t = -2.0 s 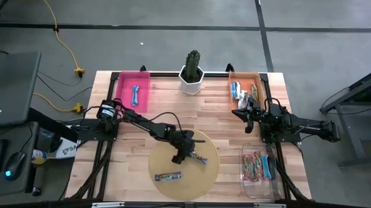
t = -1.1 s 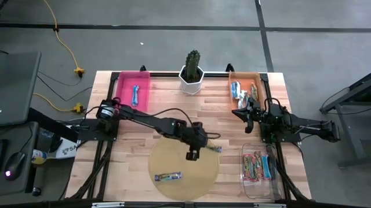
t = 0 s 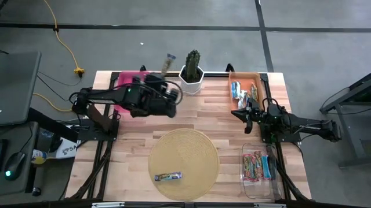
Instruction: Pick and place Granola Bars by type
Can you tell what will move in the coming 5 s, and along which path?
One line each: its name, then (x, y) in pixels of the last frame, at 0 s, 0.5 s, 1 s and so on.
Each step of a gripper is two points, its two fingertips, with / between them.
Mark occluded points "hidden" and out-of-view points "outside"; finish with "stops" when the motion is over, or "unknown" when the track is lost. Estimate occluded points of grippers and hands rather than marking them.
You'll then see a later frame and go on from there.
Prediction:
green and blue wrapped granola bar: (166, 66) (148, 62) hidden hidden hidden hidden (143, 99) (143, 99) hidden (143, 99) (143, 99)
robot's left gripper: (161, 72)/(164, 74) (145, 68)/(148, 68) (133, 82)/(135, 82) (140, 93)/(143, 94) (140, 98)/(142, 98) (140, 99)/(144, 100) (138, 93)/(144, 93) (153, 84)/(156, 86) (161, 125)/(158, 130) (160, 159)/(159, 166) (161, 170)/(161, 177)

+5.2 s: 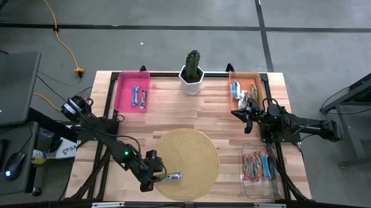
blue and silver wrapped granola bar: (168, 176) (168, 176) (168, 176) (168, 176) (168, 177) (168, 176) (179, 173) (202, 156) (207, 115) (180, 73) (139, 40)
robot's left gripper: (162, 171)/(161, 180) (164, 169)/(163, 181) (168, 171)/(168, 183) (167, 170)/(167, 182) (167, 172)/(167, 179) (167, 173)/(167, 177) (176, 170)/(176, 172) (198, 159)/(198, 162) (211, 117)/(213, 119) (175, 75)/(178, 76) (132, 44)/(135, 45)

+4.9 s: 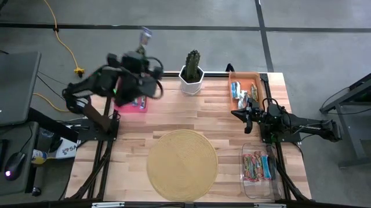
blue and silver wrapped granola bar: (143, 42) hidden (139, 94) stops
robot's left gripper: (140, 47)/(143, 48) (119, 58)/(121, 58) (134, 86)/(136, 86) (136, 93)/(138, 92) (140, 97)/(144, 96) (137, 90)/(145, 89) (144, 99)/(145, 100) (133, 106)/(133, 106) (129, 121)/(129, 121) (130, 130)/(130, 130) (139, 135)/(139, 135)

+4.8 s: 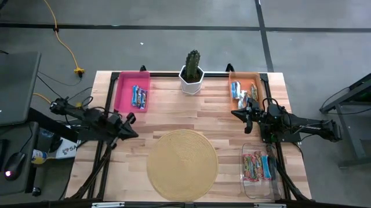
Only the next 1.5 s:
robot's left gripper: (138, 136)/(138, 136) (141, 135)/(141, 135) (146, 126)/(146, 126) (146, 126)/(146, 126)

